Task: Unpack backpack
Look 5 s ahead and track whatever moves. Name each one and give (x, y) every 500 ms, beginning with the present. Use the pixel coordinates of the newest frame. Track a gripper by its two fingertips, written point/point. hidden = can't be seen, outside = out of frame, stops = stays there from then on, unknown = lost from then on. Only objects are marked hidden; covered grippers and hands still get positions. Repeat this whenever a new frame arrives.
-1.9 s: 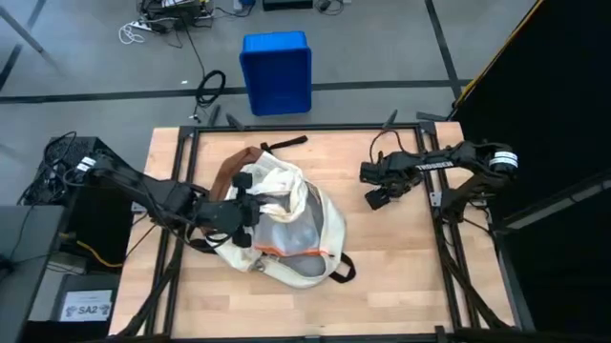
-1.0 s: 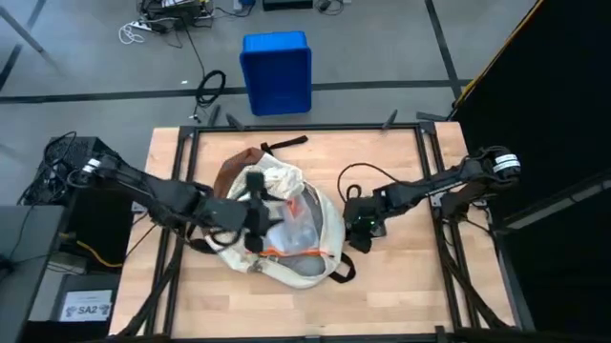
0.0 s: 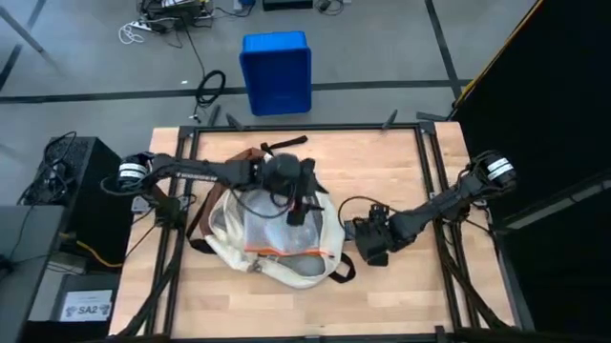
cream and brown backpack: (274, 216) (274, 212) (276, 204) (270, 196) (261, 193) stops
translucent pouch with orange zipper: (281, 223) (284, 216) (292, 212) (277, 207) (261, 204) (259, 202) (261, 200) (261, 201) (259, 201) stops
smartphone with pink back: (364, 230) (365, 229) (369, 220) (366, 220) (357, 232) (348, 242) (341, 246) (338, 246) (331, 248) (322, 253) (320, 256)
orange and gray tool: hidden (301, 199) (305, 196) hidden hidden hidden (276, 180) stops
left gripper: (328, 192)/(324, 209) (347, 200)/(342, 214) (350, 208)/(345, 222) (337, 208)/(331, 224) (316, 194)/(311, 210) (299, 203)/(297, 216) (302, 234)/(301, 240) (316, 247)/(315, 253) (321, 252)/(319, 258) stops
right gripper: (350, 223)/(348, 239) (360, 238)/(358, 246) (352, 235)/(351, 243) (348, 209)/(345, 224) (341, 224)/(342, 238) (330, 239)/(336, 256) (328, 243)/(336, 262) (342, 238)/(348, 254) (344, 239)/(349, 251) (338, 243)/(342, 250) (332, 247)/(335, 251)

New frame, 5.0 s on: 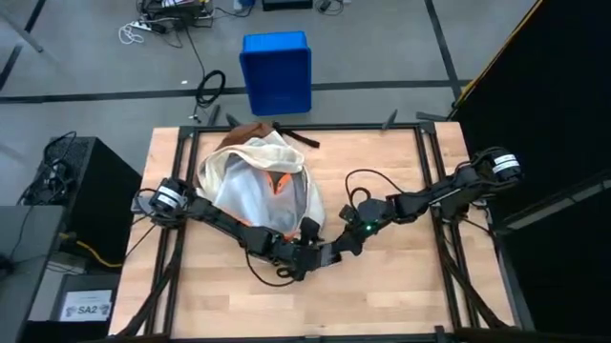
smartphone with pink back: (320, 256) (320, 258) (319, 258) (319, 258) (318, 255) (321, 256) (324, 262) (325, 265) (325, 267) stops
left gripper: (320, 251)/(318, 256) (315, 252)/(311, 262) (289, 253)/(285, 265) (301, 260)/(300, 267) (307, 258)/(309, 262) (305, 253)/(307, 257) (305, 254)/(308, 258) (307, 255)/(309, 259) stops
right gripper: (332, 247)/(335, 251) (330, 249)/(333, 252) (331, 239)/(334, 245) (335, 234)/(336, 241) (330, 239)/(332, 244) (320, 242)/(324, 247) (320, 245)/(325, 250) (317, 249)/(322, 253) (315, 252)/(319, 256) stops

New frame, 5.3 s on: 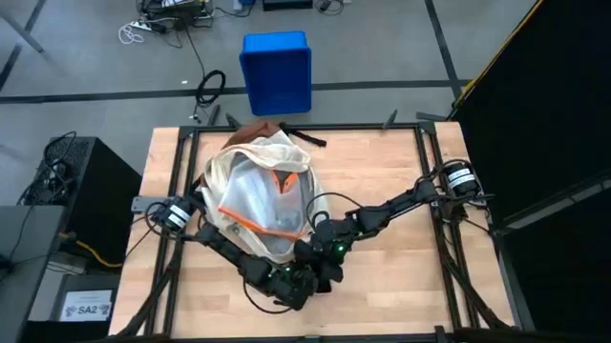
cream and brown backpack: (264, 191) (264, 192) (264, 192) (264, 192) (264, 192) (266, 194) (264, 189) (257, 177) stops
translucent pouch with orange zipper: (262, 198) (262, 198) (262, 198) (262, 198) (262, 198) (263, 200) (258, 195) (248, 183) stops
smartphone with pink back: (322, 272) (325, 272) (328, 272) (327, 273) (330, 272) (333, 271) stops
orange and gray tool: (284, 180) (284, 180) (284, 180) (284, 180) (284, 180) (286, 183) (284, 178) (277, 167) stops
left gripper: (306, 259)/(309, 263) (306, 259)/(309, 263) (306, 258)/(309, 262) (305, 258)/(308, 262) (308, 258)/(311, 262) (310, 260)/(313, 264) (302, 251)/(305, 255) (293, 241)/(294, 248) (305, 255)/(301, 269) (327, 256)/(319, 274) (327, 245)/(318, 261)
right gripper: (312, 257)/(317, 261) (315, 259)/(320, 263) (319, 260)/(323, 265) (320, 262)/(323, 268) (320, 266)/(323, 271) (324, 269)/(327, 274) (330, 269)/(333, 275) (332, 271)/(335, 277) (336, 271)/(339, 277) (349, 271)/(351, 277) (348, 275)/(349, 282)

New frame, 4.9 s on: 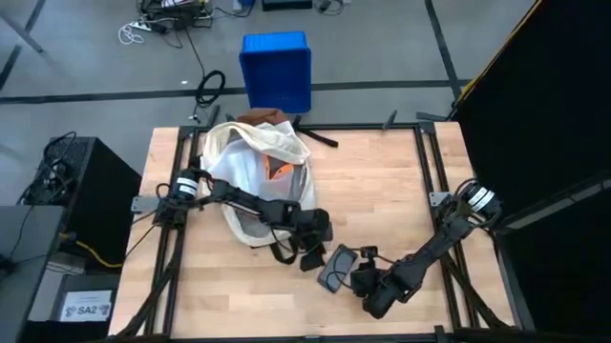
cream and brown backpack: (258, 177) (257, 177) (256, 176) (256, 176) (256, 176) (256, 176) (256, 176) (257, 178) (262, 184) (267, 190) (267, 192)
translucent pouch with orange zipper: (247, 184) (246, 184) (246, 184) (245, 184) (245, 184) (245, 184) (245, 184) (245, 185) (247, 193) (248, 199) (249, 200)
smartphone with pink back: (337, 269) (330, 266) (323, 264) (321, 265) (302, 244) (266, 213) (247, 197) (249, 192) (261, 195) (273, 198) (278, 200)
orange and gray tool: (278, 169) (277, 169) (276, 169) (276, 169) (276, 169) (276, 169) (276, 169) (276, 170) (280, 179) (285, 185) (288, 184)
left gripper: (327, 245)/(319, 261) (325, 247)/(316, 263) (323, 249)/(313, 264) (319, 253)/(311, 267) (300, 238)/(297, 247) (268, 211)/(267, 216) (252, 195)/(252, 201) (253, 190)/(254, 196) (264, 193)/(264, 199) (274, 197)/(272, 204) (275, 199)/(272, 205)
right gripper: (349, 276)/(350, 283) (341, 270)/(342, 276) (333, 263)/(334, 269) (335, 267)/(336, 274) (338, 264)/(338, 272) (312, 231)/(314, 244) (288, 204)/(293, 220) (288, 209)/(292, 216) (292, 225)/(296, 229) (296, 234)/(300, 238) (297, 232)/(301, 236)

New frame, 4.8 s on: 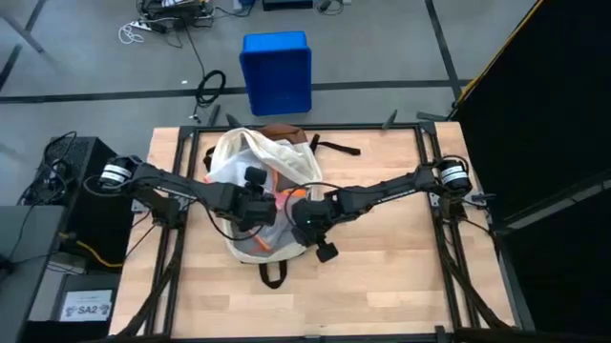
cream and brown backpack: (267, 192) (266, 192) (266, 192) (266, 192) (266, 192) (266, 192) (267, 193) (268, 193) (272, 188) (276, 184) (279, 179)
translucent pouch with orange zipper: (248, 200) (249, 200) (249, 200) (249, 200) (249, 200) (249, 200) (249, 201) (251, 201) (259, 199) (267, 197) (274, 195)
smartphone with pink back: (277, 200) (280, 201) (286, 209) (289, 214) (289, 214) (289, 214) (290, 215) (291, 215) stops
left gripper: (277, 199)/(274, 206) (272, 198)/(269, 205) (278, 180)/(275, 192) (275, 152)/(270, 170) (258, 139)/(251, 157) (252, 132)/(241, 150) (251, 136)/(244, 146) (250, 141)/(247, 145) (250, 152)/(248, 156) (250, 164)/(248, 167) (246, 172)/(244, 176)
right gripper: (297, 233)/(301, 237) (297, 231)/(301, 234) (297, 231)/(301, 234) (297, 231)/(301, 234) (297, 231)/(301, 234) (297, 231)/(301, 234) (294, 228)/(299, 235) (289, 223)/(296, 233) (281, 207)/(285, 219) (272, 191)/(275, 204) (265, 178)/(266, 192)

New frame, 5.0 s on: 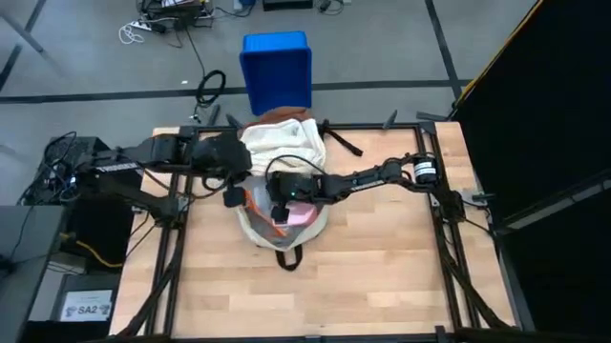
cream and brown backpack: (279, 179) (277, 172) (275, 172) (290, 193) (295, 198) (294, 200) (294, 200) (294, 200) (293, 199) (290, 198) (287, 195)
smartphone with pink back: (295, 213) (299, 216) (297, 218) (299, 245) (301, 251) (305, 255) (305, 255) (305, 255) hidden hidden hidden
left gripper: (246, 172)/(244, 176) (256, 196)/(255, 200) (260, 209)/(259, 212) (261, 232)/(260, 235) (265, 239)/(264, 243) (268, 254)/(264, 261) (281, 240)/(272, 260) (295, 226)/(289, 243) (290, 227)/(285, 242) (287, 232)/(281, 245) (287, 227)/(281, 238)
right gripper: (265, 178)/(266, 192) (271, 182)/(273, 186) (284, 212)/(286, 215) (308, 226)/(310, 230) (321, 240)/(322, 245) (327, 225)/(327, 232) (321, 221)/(323, 231) (327, 227)/(329, 239) (334, 236)/(334, 243) (329, 229)/(330, 235) (322, 209)/(323, 214)

